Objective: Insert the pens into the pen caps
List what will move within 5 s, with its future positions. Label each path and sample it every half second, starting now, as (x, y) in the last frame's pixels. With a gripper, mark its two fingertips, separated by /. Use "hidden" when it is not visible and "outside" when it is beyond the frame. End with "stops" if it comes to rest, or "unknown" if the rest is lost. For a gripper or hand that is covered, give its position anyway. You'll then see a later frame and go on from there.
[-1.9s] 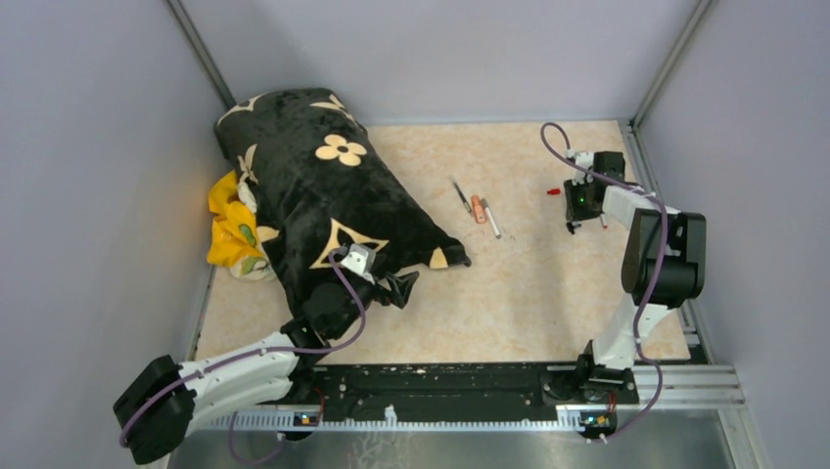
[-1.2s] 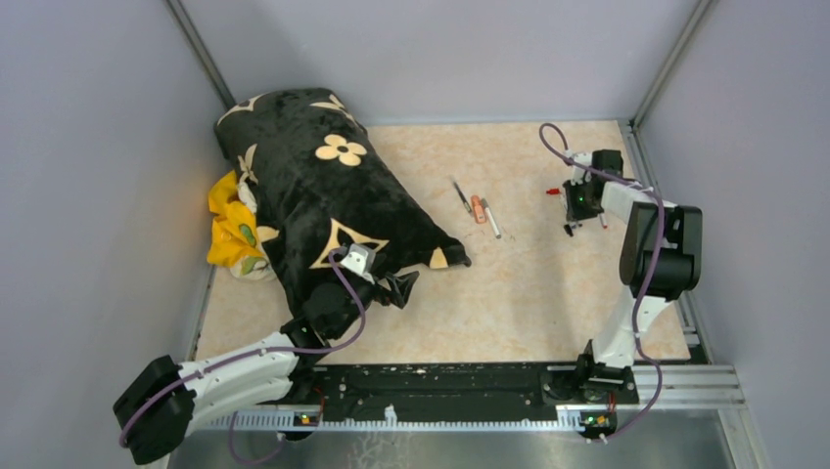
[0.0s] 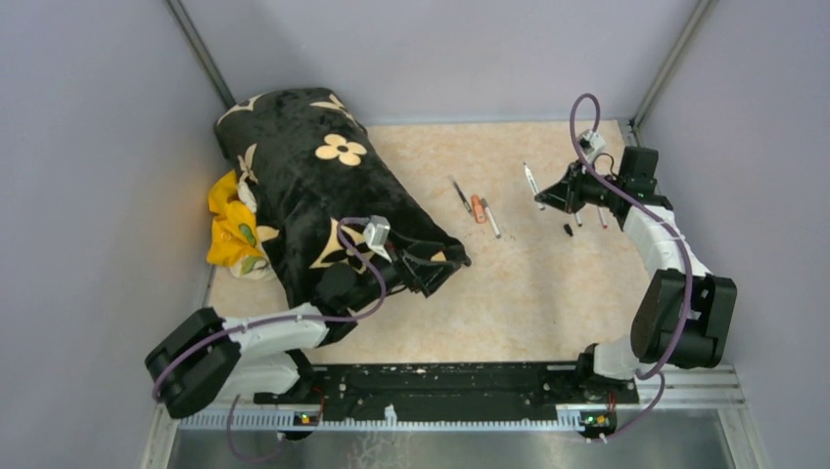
white pen: (533, 185) (498, 201) (484, 224) (480, 228) (479, 228) (449, 242) (428, 262) (427, 268) stops
robot's left gripper: (445, 246)/(459, 263) (473, 215)/(485, 224) (473, 205)/(483, 210) (475, 205)/(477, 206) (476, 206)/(478, 207) (449, 221)/(450, 223) (431, 244)/(433, 246) (430, 250)/(432, 251) stops
robot's right gripper: (536, 196)/(537, 196) (496, 212)/(496, 211) (483, 228)/(483, 227) (480, 232)/(480, 229) (480, 236)/(480, 221) (533, 192)/(549, 186) (582, 199)/(592, 203) (585, 192)/(592, 196) (585, 190)/(589, 192) (581, 191)/(587, 195) (581, 185)/(595, 193)

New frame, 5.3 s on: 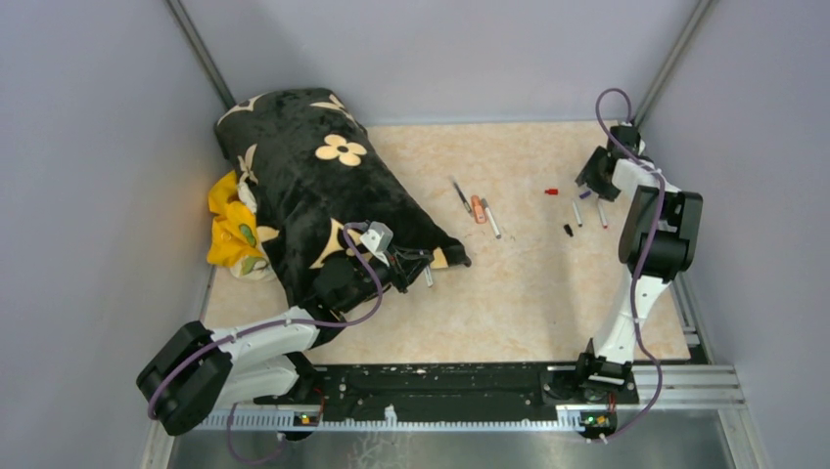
purple pen cap: (584, 194) hidden hidden hidden hidden hidden hidden (517, 240) (499, 259) (482, 275) hidden
robot's right gripper: (582, 186)/(599, 196) (586, 193)/(590, 194) (586, 199)/(590, 201) (587, 200)/(588, 201) (587, 231)/(589, 231) (585, 240)/(591, 241) (586, 239)/(587, 239) (492, 255)/(492, 255) (481, 277)/(484, 273) (487, 263)/(494, 252) (464, 267)/(467, 232)

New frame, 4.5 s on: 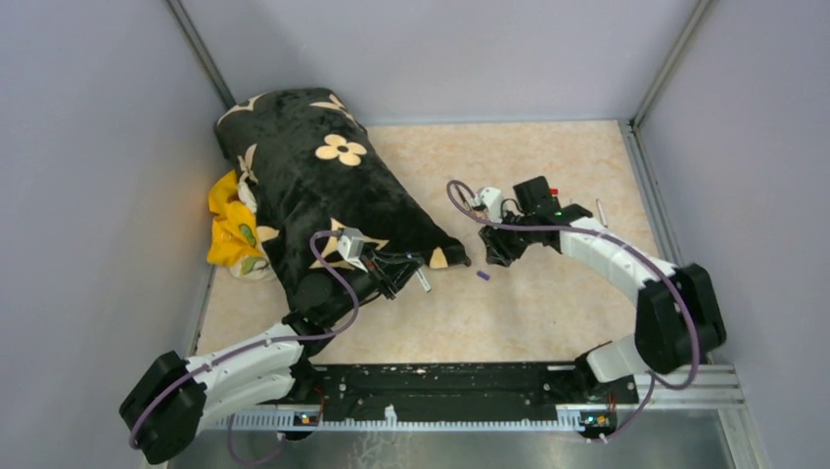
white pen: (421, 277) (436, 262) (451, 248) (455, 245) (458, 242) (460, 239) (461, 236) (486, 224) (515, 211) (526, 205) (528, 203)
robot's left gripper: (421, 256)/(423, 258) (433, 241)/(434, 243) (449, 225)/(451, 226) (462, 221)/(463, 223) (463, 221)/(464, 222) (464, 222)/(465, 223) (460, 220)/(466, 227) (441, 223)/(462, 249) (471, 262)/(478, 295) (484, 266)/(481, 290) (481, 268)/(479, 283)
robot's right gripper: (487, 260)/(495, 248) (465, 272)/(466, 237) (453, 274)/(452, 244) (443, 265)/(442, 251) (443, 265)/(442, 257) (443, 264)/(443, 260) (446, 265)/(446, 263) (484, 241)/(485, 238) (507, 230)/(508, 228) (516, 225)/(517, 222) (516, 224)/(518, 222)

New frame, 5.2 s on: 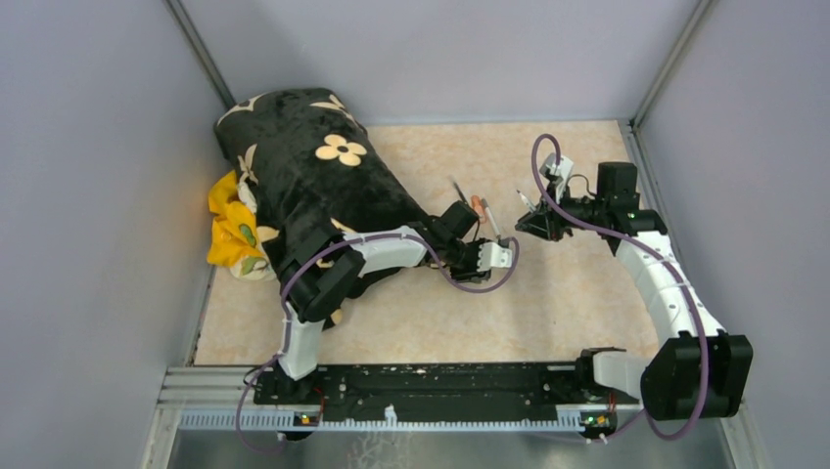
robot's left gripper: (482, 267)/(481, 281) (484, 280)/(484, 282) (455, 316)/(454, 318) (452, 310)/(453, 320) (445, 289)/(452, 300) (438, 329)/(438, 329) (445, 310)/(445, 310) (457, 293)/(457, 293) (452, 286)/(464, 291) (457, 304)/(468, 309) (454, 308)/(460, 311)

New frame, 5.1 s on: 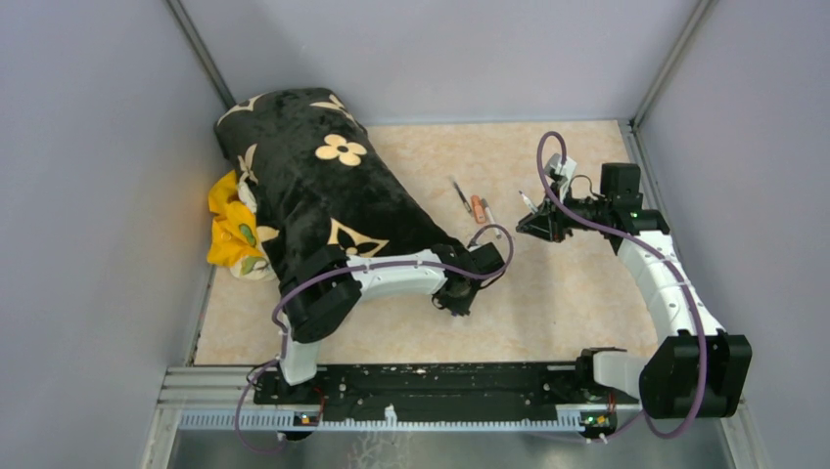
white pen: (530, 203) (530, 203) (530, 203) (533, 203) (535, 205) (530, 223) (507, 227) (498, 225) (493, 231) stops
purple pen cap: (455, 312) (455, 314) (455, 314) hidden hidden (459, 283) (461, 236) (448, 209) (460, 210) (466, 210) (469, 213)
robot's left gripper: (454, 309)/(459, 311) (454, 308)/(459, 311) (454, 308)/(459, 312) (458, 312)/(458, 312) (459, 309)/(459, 309) (472, 260)/(472, 260) (464, 237)/(464, 237) (451, 209)/(451, 209) (464, 210)/(464, 210) (470, 211)/(470, 211) (473, 213)/(473, 213)
robot's right gripper: (517, 226)/(518, 224) (517, 226)/(518, 224) (517, 226)/(518, 224) (516, 227)/(517, 224) (519, 225)/(520, 222) (515, 238)/(515, 235) (489, 251)/(489, 248) (483, 250)/(483, 246) (477, 255)/(477, 252) stops

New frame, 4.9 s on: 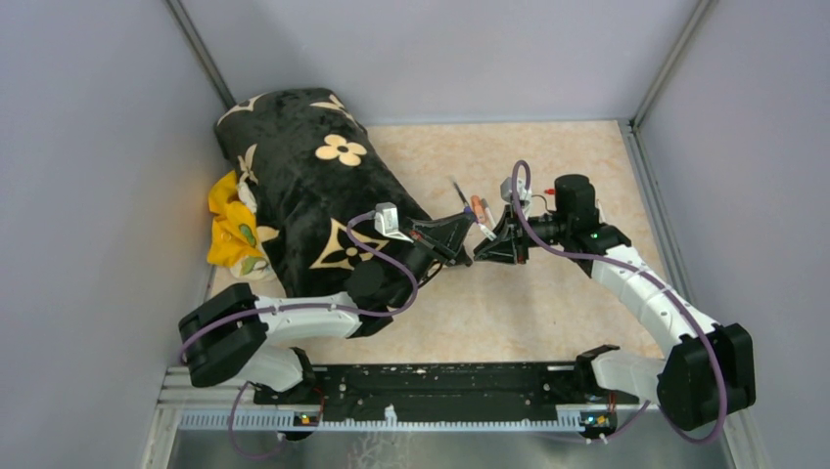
purple pen cap: (468, 212) (472, 215) (475, 216) (477, 219) (481, 223) (481, 223) (481, 224) (481, 228) stops
robot's left gripper: (473, 213)/(473, 213) (475, 215)/(475, 215) (479, 217)/(479, 217) (483, 221)/(483, 221) (486, 224)/(487, 224) (489, 238)/(493, 241) (466, 240)/(483, 259) (452, 207)/(469, 229) (481, 212)/(489, 227) (491, 215)/(493, 221) (492, 218)/(493, 220)

